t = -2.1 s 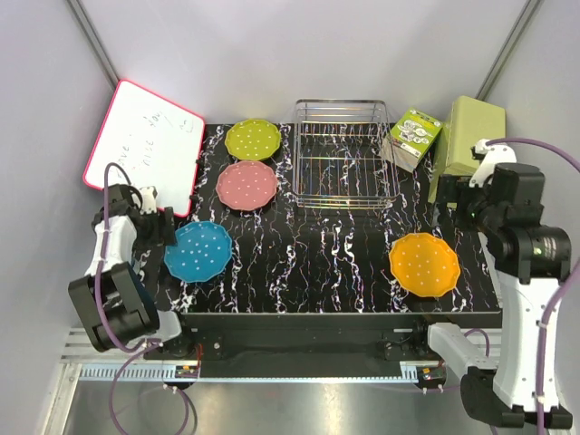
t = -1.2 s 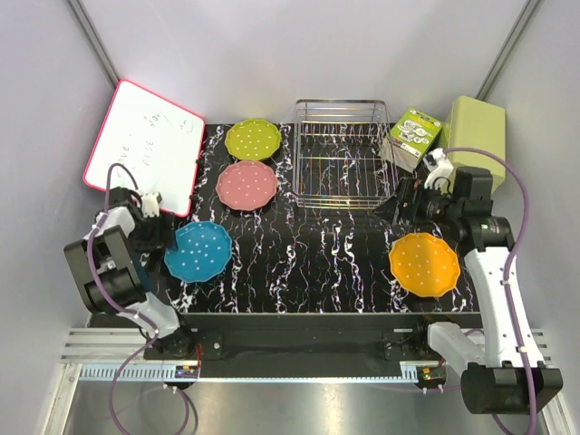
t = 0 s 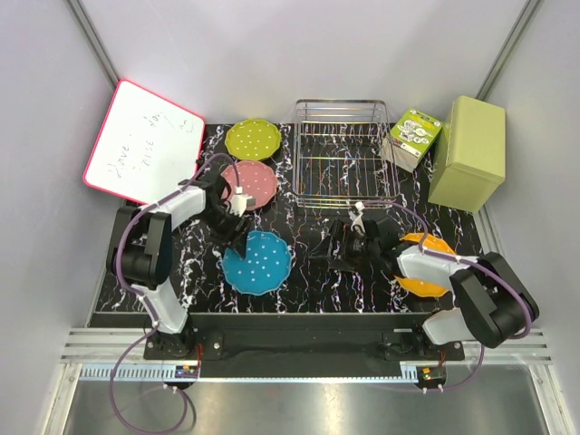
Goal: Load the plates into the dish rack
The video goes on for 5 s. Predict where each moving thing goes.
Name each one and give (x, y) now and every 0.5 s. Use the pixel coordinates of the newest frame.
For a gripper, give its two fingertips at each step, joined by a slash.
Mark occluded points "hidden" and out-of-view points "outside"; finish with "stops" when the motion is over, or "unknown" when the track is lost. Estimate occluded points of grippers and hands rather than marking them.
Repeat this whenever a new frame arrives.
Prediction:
blue dotted plate: (256, 263) (281, 275) (285, 279) (285, 283) (282, 284) (283, 277) (285, 262) (301, 188) (340, 112) (381, 100) (389, 104)
robot's left gripper: (231, 251)/(245, 257) (251, 271)/(264, 272) (254, 287)/(262, 286) (254, 292)/(261, 291) (252, 289)/(260, 289) (256, 288)/(262, 288) (251, 257)/(265, 259) (208, 192)/(230, 200) (180, 184)/(208, 182) (172, 188)/(202, 185) (174, 191)/(203, 188)
robot's right gripper: (311, 255)/(328, 264) (299, 269)/(318, 279) (297, 263)/(314, 273) (299, 272)/(313, 276) (299, 275)/(309, 278) (295, 276)/(303, 278) (298, 259)/(303, 259) (304, 189)/(310, 185) (366, 91)/(373, 91) (393, 87)/(400, 87) (398, 88)/(406, 87)

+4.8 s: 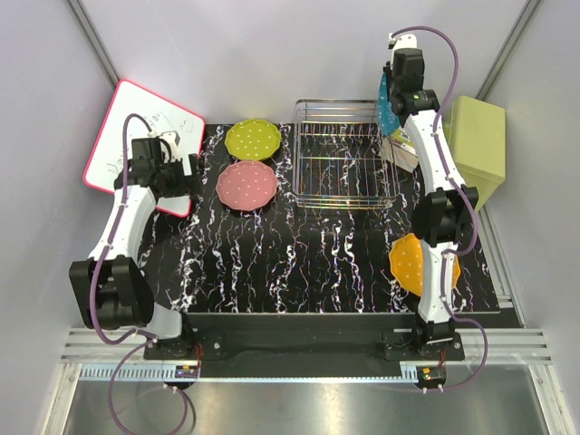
blue dotted plate: (389, 101) (389, 107) (387, 112) (385, 115) (383, 117) (383, 121) (382, 125) stops
pink dotted plate: (246, 185) (246, 185) (246, 185) (246, 185) (246, 185) (246, 185) (246, 185) (246, 185) (246, 185) (246, 185) (252, 204)
robot's left gripper: (173, 191)/(203, 187) (174, 191)/(203, 187) (175, 193)/(204, 189) (177, 194)/(206, 190) (179, 196)/(208, 192) (182, 200)/(210, 195) (182, 199)/(210, 194) (183, 198)/(211, 194) (215, 176)/(222, 175) (248, 189)/(248, 189) (248, 221)/(248, 221)
robot's right gripper: (397, 88)/(404, 87) (397, 92)/(404, 90) (393, 100)/(400, 98) (391, 101)/(397, 100) (391, 102)/(397, 100) (390, 108)/(396, 106) (388, 112)/(396, 110) (387, 116)/(403, 111) (385, 89)/(409, 84) (342, 169)/(360, 164) (329, 201)/(346, 198)

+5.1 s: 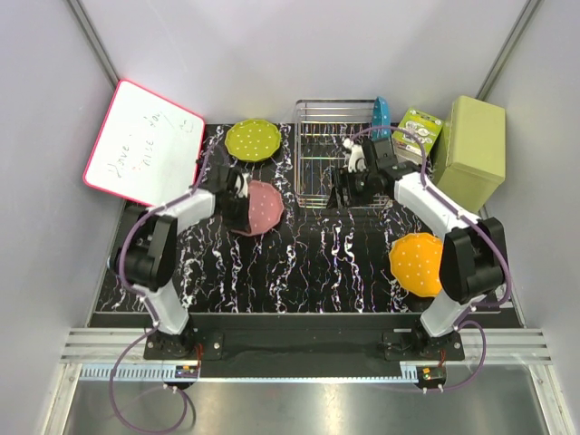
pink dotted plate: (253, 208) (259, 264) (257, 264) (257, 263) (257, 262) (263, 269) (266, 273) (269, 273) (277, 272) (294, 260) (311, 191)
robot's left gripper: (251, 231)/(251, 231) (270, 286)/(270, 286) (216, 248)/(234, 240) (226, 274)/(237, 266) (228, 273)/(232, 270) (233, 271)/(237, 269) (239, 266)/(242, 265) (242, 266)/(245, 265) (250, 271)/(253, 270) (253, 266)/(266, 263) (203, 189)/(223, 184)
robot's right gripper: (328, 208)/(345, 206) (311, 248)/(327, 248) (290, 262)/(305, 264) (273, 254)/(287, 258) (272, 251)/(283, 254) (283, 268)/(293, 268) (285, 279)/(297, 281) (286, 273)/(298, 281) (284, 271)/(291, 276) (300, 253)/(305, 253) (307, 189)/(313, 185)

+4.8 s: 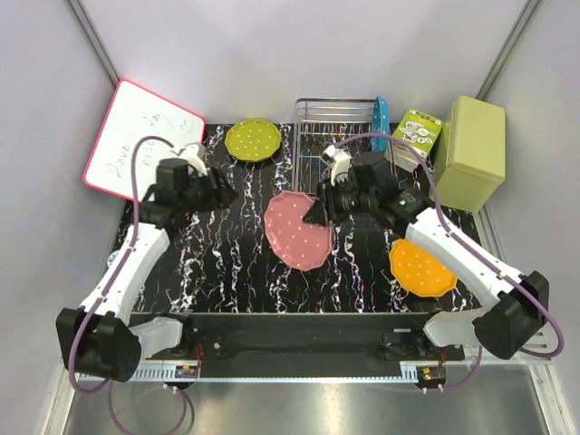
pink dotted plate: (298, 230) (334, 122) (360, 102) hidden hidden hidden hidden hidden (373, 129) stops
robot's left gripper: (218, 198)/(237, 194) (196, 182)/(220, 177) (195, 191)/(219, 187) (197, 190)/(221, 185) (199, 194)/(223, 189) (200, 196)/(223, 190) (201, 197)/(224, 192) (201, 193)/(226, 188) (234, 135)/(234, 135) (258, 149)/(258, 149) (257, 156)/(257, 156)
robot's right gripper: (305, 218)/(310, 216) (337, 108)/(345, 106) (363, 82)/(371, 82) (371, 97)/(378, 95) (376, 95)/(382, 93) (372, 104)/(378, 101) (370, 110)/(376, 107) (369, 113)/(385, 107) (361, 114)/(387, 102) (337, 160)/(363, 147) (337, 171)/(363, 159)

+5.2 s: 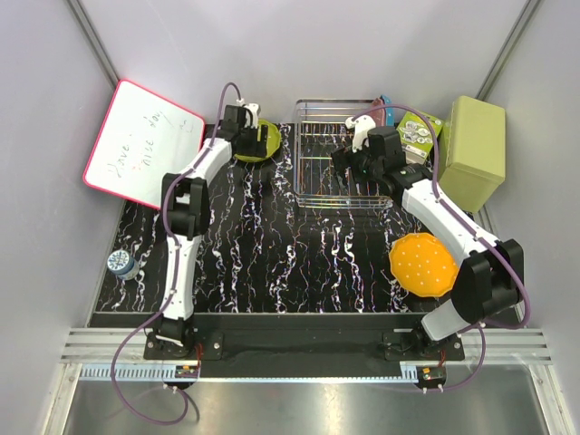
green dotted plate: (253, 140) (250, 146) (243, 182) (240, 258) (241, 264) (241, 265) (257, 248) (273, 255) (280, 257) (285, 248) (304, 134)
robot's left gripper: (246, 151)/(265, 153) (241, 158)/(263, 156) (244, 202)/(268, 200) (262, 277)/(286, 276) (212, 240)/(239, 229) (200, 273)/(219, 257) (230, 259)/(230, 259) (245, 261)/(245, 260) (250, 262)/(251, 262) (221, 223)/(247, 218) (181, 198)/(213, 192)
robot's right gripper: (336, 175)/(362, 164) (335, 176)/(362, 166) (331, 181)/(357, 171) (337, 194)/(363, 184) (329, 215)/(351, 214) (307, 242)/(324, 248) (294, 260)/(310, 268) (290, 245)/(304, 257) (296, 251)/(297, 253) (299, 234)/(303, 234) (325, 119)/(331, 117)

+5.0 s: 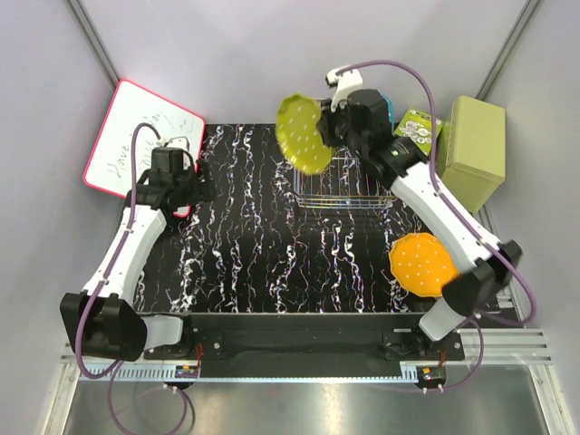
green dotted plate: (304, 134) hidden hidden hidden hidden hidden (367, 130) stops
orange dotted plate: (424, 265) (424, 265) (424, 265) (424, 265) (424, 265) (424, 265) (424, 265) (424, 265) (424, 265) (411, 263) (393, 261)
robot's left gripper: (181, 197)/(213, 192) (179, 209)/(211, 202) (180, 208)/(212, 203) (182, 211)/(213, 206) (184, 213)/(214, 208) (184, 213)/(215, 208) (239, 211)/(267, 216) (336, 228)/(358, 236) (366, 258)/(387, 267) (312, 206)/(336, 223) (294, 216)/(319, 225)
robot's right gripper: (321, 124)/(327, 122) (373, 102)/(379, 102) (373, 101)/(378, 100) (379, 105)/(385, 105) (372, 115)/(378, 114) (366, 120)/(379, 119) (390, 126)/(416, 123) (451, 188)/(489, 187) (450, 254)/(481, 253) (443, 270)/(468, 267) (435, 270)/(450, 269)

